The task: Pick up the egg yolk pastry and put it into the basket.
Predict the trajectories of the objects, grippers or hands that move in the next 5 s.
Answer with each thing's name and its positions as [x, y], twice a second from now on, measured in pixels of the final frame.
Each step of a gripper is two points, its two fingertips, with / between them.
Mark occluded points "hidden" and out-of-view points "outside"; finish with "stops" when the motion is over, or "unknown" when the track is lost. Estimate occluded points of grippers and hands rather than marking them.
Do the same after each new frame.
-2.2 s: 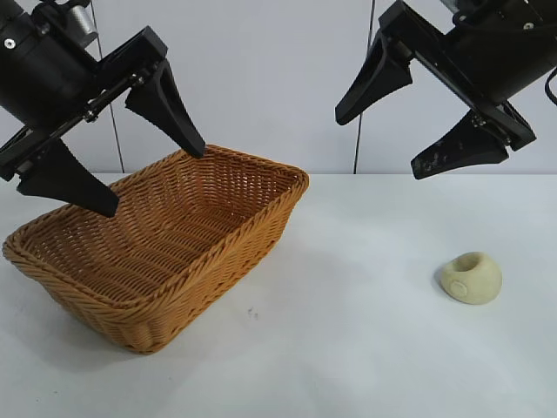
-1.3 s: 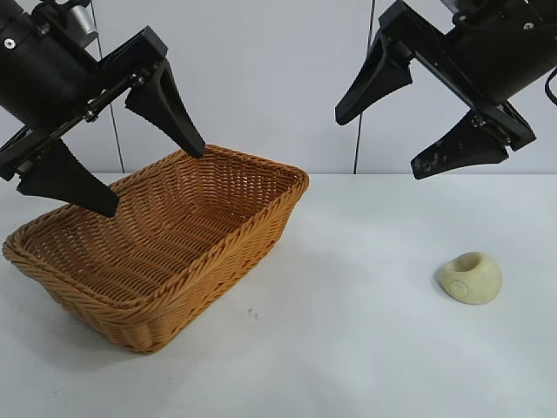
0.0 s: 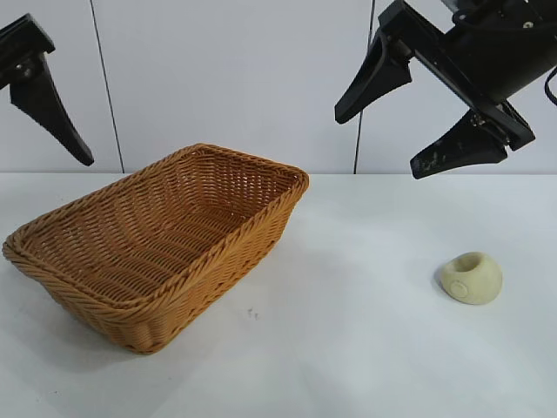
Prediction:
wicker basket: [157, 246] [157, 246] [157, 246] [165, 244] [194, 240] [225, 237] [251, 245] [260, 259] [263, 264] stops
left gripper: [91, 164]/[0, 211] [80, 188]/[2, 245] [96, 228]/[5, 305] [106, 272]/[23, 342] [104, 263]/[54, 297] [109, 250]/[84, 251] [134, 238]/[102, 226] [143, 251]/[109, 236] [161, 252]/[104, 253] [180, 175]/[90, 193] [125, 135]/[35, 142]

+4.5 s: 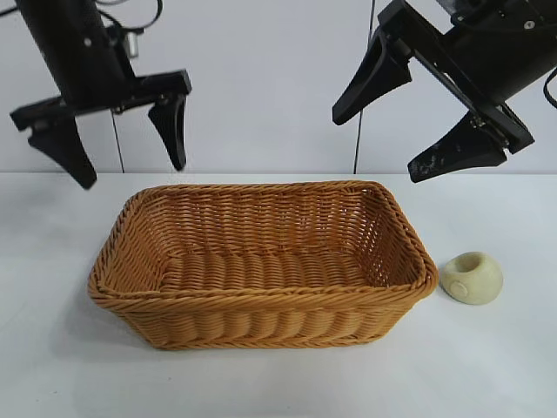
left gripper: [180, 170]/[90, 187] [123, 133]/[32, 140] [64, 118]/[0, 120] outside outside outside outside outside outside outside outside
right gripper: [336, 122]/[412, 178] [335, 121]/[411, 177] [335, 120]/[411, 177] [335, 120]/[410, 177] [334, 119]/[410, 177] [333, 120]/[409, 178] [339, 118]/[417, 173] [394, 118]/[476, 151] [479, 183]/[554, 200] [453, 253]/[534, 270] [462, 270]/[508, 280]

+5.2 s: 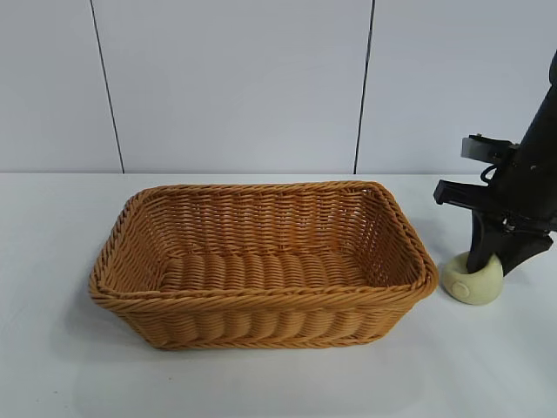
pale yellow egg yolk pastry: [472, 278] [483, 205] [465, 147] [310, 148] [271, 242] [271, 256] [272, 269] stops
right gripper: [473, 271]/[500, 275] [481, 198]/[508, 196] [459, 140]/[489, 133] [305, 143]/[334, 133] [267, 239]/[289, 229] [270, 216]/[325, 204] [276, 188]/[361, 173] [376, 139]/[461, 130] [464, 133]/[540, 131] outside outside

